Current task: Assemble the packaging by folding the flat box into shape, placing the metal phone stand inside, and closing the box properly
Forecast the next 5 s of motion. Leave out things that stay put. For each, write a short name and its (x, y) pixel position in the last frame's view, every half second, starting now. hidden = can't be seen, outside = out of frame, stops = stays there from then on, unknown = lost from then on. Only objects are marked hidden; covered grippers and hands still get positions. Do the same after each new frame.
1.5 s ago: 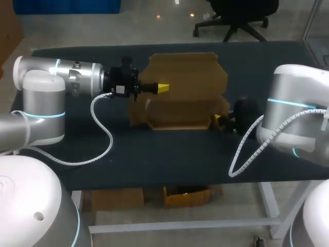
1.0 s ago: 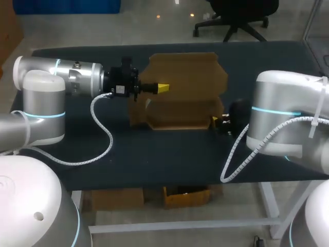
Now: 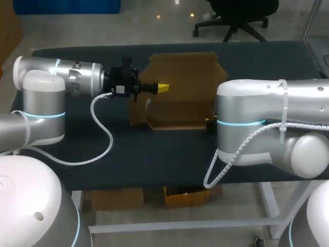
robot's right gripper: (214, 120) (210, 120) (210, 123) (215, 129) (218, 134) (223, 136) (229, 133) (234, 131) (237, 131) (242, 136) (250, 143)

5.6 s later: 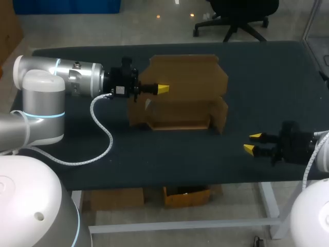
robot's right gripper: (252, 142) (250, 142) (250, 141) (248, 136) (241, 132) (238, 128) (230, 123) (222, 119) (217, 121) (213, 123) (211, 126)

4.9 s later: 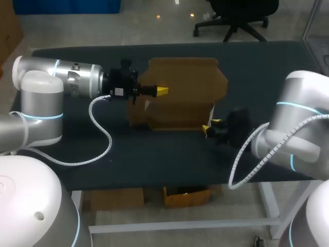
robot's right gripper: (212, 125) (209, 125) (212, 130) (215, 136) (223, 137) (230, 135) (233, 135) (233, 132) (232, 130) (232, 129) (228, 122)

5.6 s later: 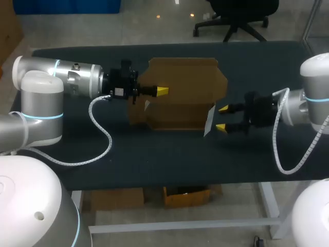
robot's right gripper: (222, 118) (220, 118) (217, 116) (215, 117) (213, 116) (213, 117) (214, 116) (213, 116) (211, 115) stops

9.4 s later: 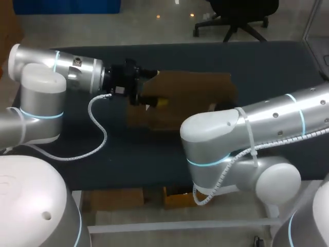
brown cardboard box: (182, 100) (185, 105) (191, 102) (197, 99) (203, 95) (205, 90) (204, 85) (199, 83) (196, 82) (193, 88) (193, 91)
robot's left gripper: (163, 88) (157, 89) (148, 90) (138, 92) (129, 96) (121, 100) (113, 101) (113, 101) (112, 100) (105, 101) (106, 99)
robot's right gripper: (214, 114) (215, 111) (218, 106) (220, 103) (222, 99) (222, 99) (223, 98) (223, 97) (229, 103) (234, 112) (233, 112)

